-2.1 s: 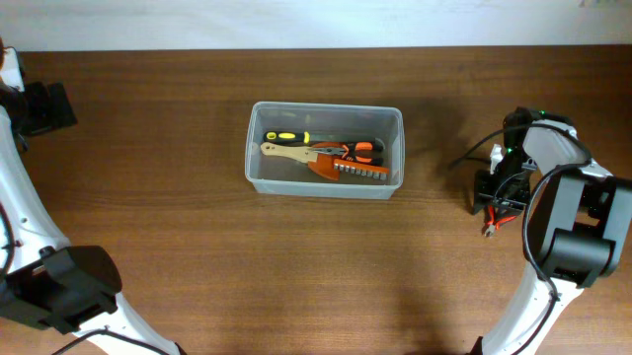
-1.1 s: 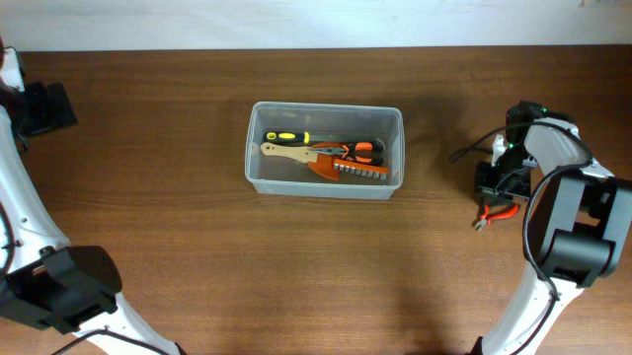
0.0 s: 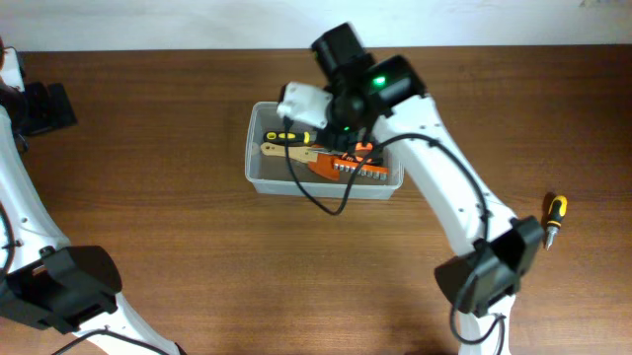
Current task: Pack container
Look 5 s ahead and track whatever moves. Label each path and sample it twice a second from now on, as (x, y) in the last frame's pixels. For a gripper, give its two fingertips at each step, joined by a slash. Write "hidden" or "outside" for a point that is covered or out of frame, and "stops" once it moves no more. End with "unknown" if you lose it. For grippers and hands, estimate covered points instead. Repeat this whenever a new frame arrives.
stubby yellow and black screwdriver: (555, 220) (555, 220) (555, 220) (555, 220) (555, 220) (555, 220) (555, 220) (554, 220) (553, 207) (501, 155) (352, 128)
robot's right gripper: (321, 131)/(321, 131) (298, 158)/(298, 158) (286, 177)/(283, 170) (296, 152)/(304, 106) (543, 68)/(612, 64) (556, 193)/(596, 215) (539, 218)/(571, 232) (541, 213)/(568, 225) (547, 221)/(550, 223) (515, 121)/(519, 122) (350, 137)/(350, 133)

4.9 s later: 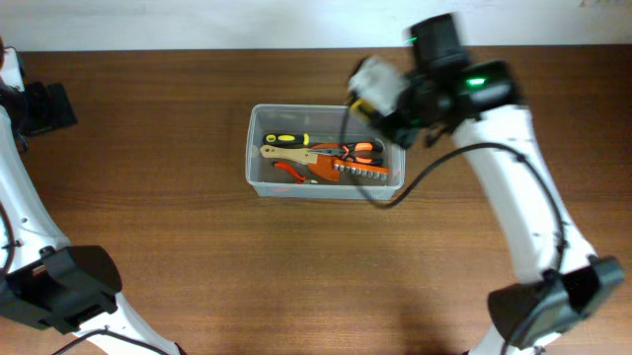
stubby yellow and black screwdriver: (366, 110) (334, 162) (332, 183) (330, 193) stops
robot's right gripper: (371, 123)/(373, 119) (346, 167)/(346, 164) (346, 194)/(337, 157) (357, 97)/(388, 54) (537, 62)/(597, 68) (596, 82)/outside (595, 175)/outside (582, 194)/outside (569, 169)/outside (443, 238)/(496, 223) (429, 249)/(477, 236)

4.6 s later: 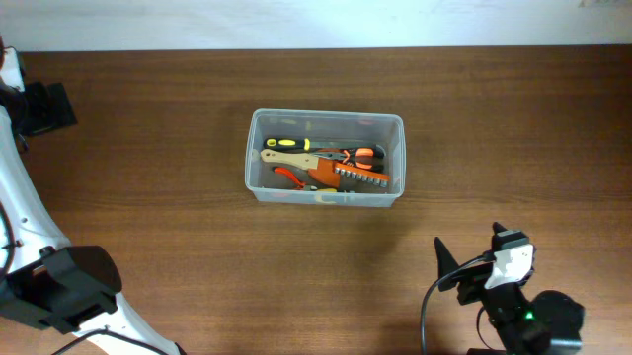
robot's left gripper: (8, 135)/(68, 116) (8, 135)/(68, 116) (8, 135)/(68, 116) (8, 135)/(68, 116) (16, 128)/(76, 111) (22, 56)/(117, 56) (139, 186)/(202, 193) (162, 219)/(217, 224) (169, 227)/(221, 232) stops
robot's right gripper: (439, 240)/(491, 225) (428, 250)/(476, 237) stops

